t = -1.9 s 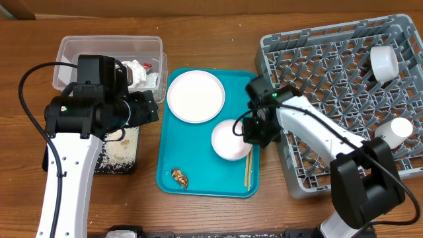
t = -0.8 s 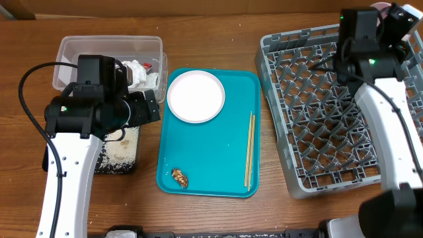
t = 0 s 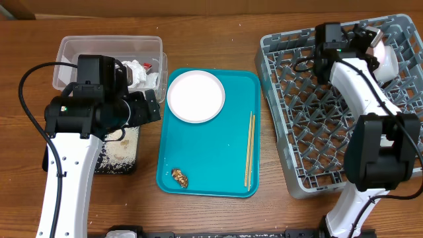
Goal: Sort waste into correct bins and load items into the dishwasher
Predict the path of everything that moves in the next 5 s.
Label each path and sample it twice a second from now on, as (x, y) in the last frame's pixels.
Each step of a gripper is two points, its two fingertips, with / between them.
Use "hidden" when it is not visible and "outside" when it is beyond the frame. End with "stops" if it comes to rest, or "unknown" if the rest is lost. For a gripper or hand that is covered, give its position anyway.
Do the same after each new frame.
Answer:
small pink bowl: (374, 54) (358, 62) (342, 72) hidden (337, 79) (337, 79) (337, 79) (337, 79) (337, 79) (337, 79) hidden
wooden chopstick: (249, 149) (249, 149) (249, 149) (249, 149) (249, 149) (249, 149) (249, 149) (245, 148) (240, 147) (245, 148) (289, 111)
robot's right gripper: (378, 67)/(378, 67) (364, 76)/(364, 76) (339, 79)/(357, 84) (300, 83)/(331, 91) (241, 118)/(270, 121) (229, 153)/(254, 156) (226, 155)/(250, 159) (231, 157)/(241, 159) (236, 159)/(238, 160) (243, 157)/(244, 157) (288, 114)/(288, 114)

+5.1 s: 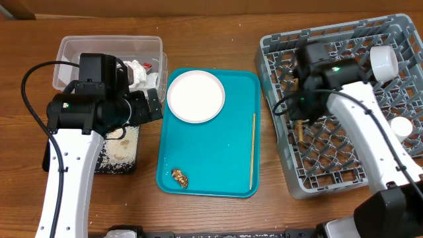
wooden chopstick: (297, 103) (298, 111) (294, 128) stops
wooden chopstick: (252, 152) (252, 152) (252, 152) (252, 152) (252, 152) (252, 152) (245, 151) (249, 136) (292, 111) (299, 118) (295, 125)
robot's right gripper: (299, 114)/(299, 114) (301, 125)/(302, 125) (298, 128)/(305, 127) (256, 119)/(268, 117) (247, 148)/(258, 148) (242, 156)/(256, 156) (245, 155)/(247, 155) (250, 144)/(250, 144) (299, 105)/(299, 105) (299, 124)/(299, 124) (294, 117)/(299, 116)

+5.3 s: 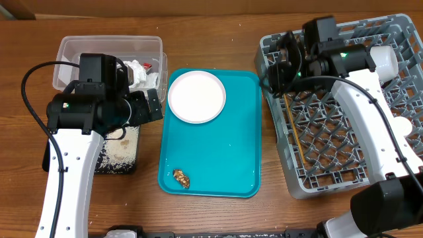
pale pink plate: (197, 97) (197, 97) (198, 98) (229, 71) (260, 44) (297, 49) (308, 60) (307, 67) stops
robot's left gripper: (127, 117)/(161, 107) (127, 117)/(161, 107) (127, 117)/(161, 107) (127, 117)/(161, 107) (127, 117)/(161, 107) (127, 117)/(161, 107) (127, 117)/(161, 107) (127, 118)/(161, 107) (144, 141)/(176, 133) (172, 175)/(203, 169) (169, 183)/(196, 176)
robot's right gripper: (258, 82)/(273, 81) (220, 92)/(238, 91) (223, 109)/(231, 109) (243, 114)/(243, 114) (296, 48)/(296, 48) (350, 50)/(350, 50) (338, 68)/(338, 68) (316, 66)/(346, 73) (346, 86)/(383, 106) (342, 88)/(378, 108) (342, 89)/(378, 109)

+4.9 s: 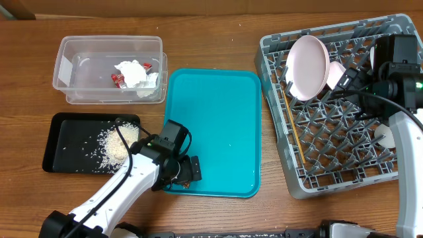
brown food scrap: (181, 178) (181, 178) (182, 179) (182, 180) (183, 180) (146, 157) (105, 143) (91, 150) (92, 157) (91, 157) hidden
robot's left gripper: (168, 183)/(197, 176) (170, 183)/(196, 176) (173, 181)/(191, 176) (178, 178)/(187, 176) (182, 176)/(183, 176) (164, 151)/(164, 151) (95, 139)/(95, 139) (83, 146)/(83, 146) (88, 156)/(92, 152) (82, 153)/(97, 139) (130, 118)/(156, 113)
robot's right gripper: (342, 89)/(378, 109) (341, 89)/(378, 109) (341, 90)/(378, 109) (341, 90)/(378, 110) (341, 91)/(378, 110) (341, 91)/(378, 111) (341, 91)/(378, 111) (341, 92)/(378, 111) (341, 92)/(378, 111) (336, 87)/(372, 106) (276, 90)/(306, 93)

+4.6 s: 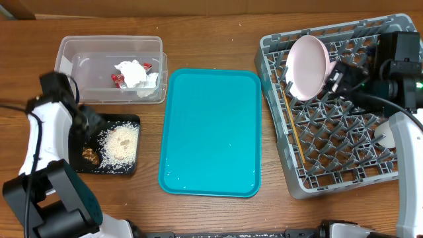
robot's left gripper: (83, 140)/(98, 126) (132, 130)/(160, 126) (126, 146)/(157, 141) (115, 152)/(152, 148) (111, 158)/(149, 155) stops
robot's right gripper: (324, 81)/(359, 96) (274, 98)/(305, 101) (281, 114)/(314, 117) (293, 120)/(328, 121) (299, 128)/(335, 129) (295, 128)/(329, 129) (300, 137)/(335, 138) (302, 130)/(338, 125) (308, 129)/(344, 124) (308, 132)/(342, 133) (308, 132)/(343, 133)

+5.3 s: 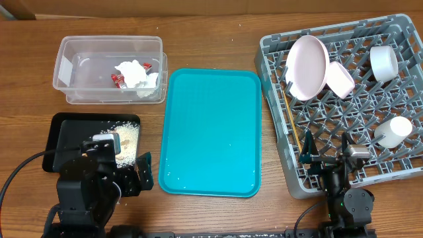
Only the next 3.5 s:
robot's left gripper: (111, 158)/(149, 155) (111, 158)/(149, 155) (118, 150)/(154, 148) (117, 133)/(152, 134) (122, 140)/(155, 139) stops

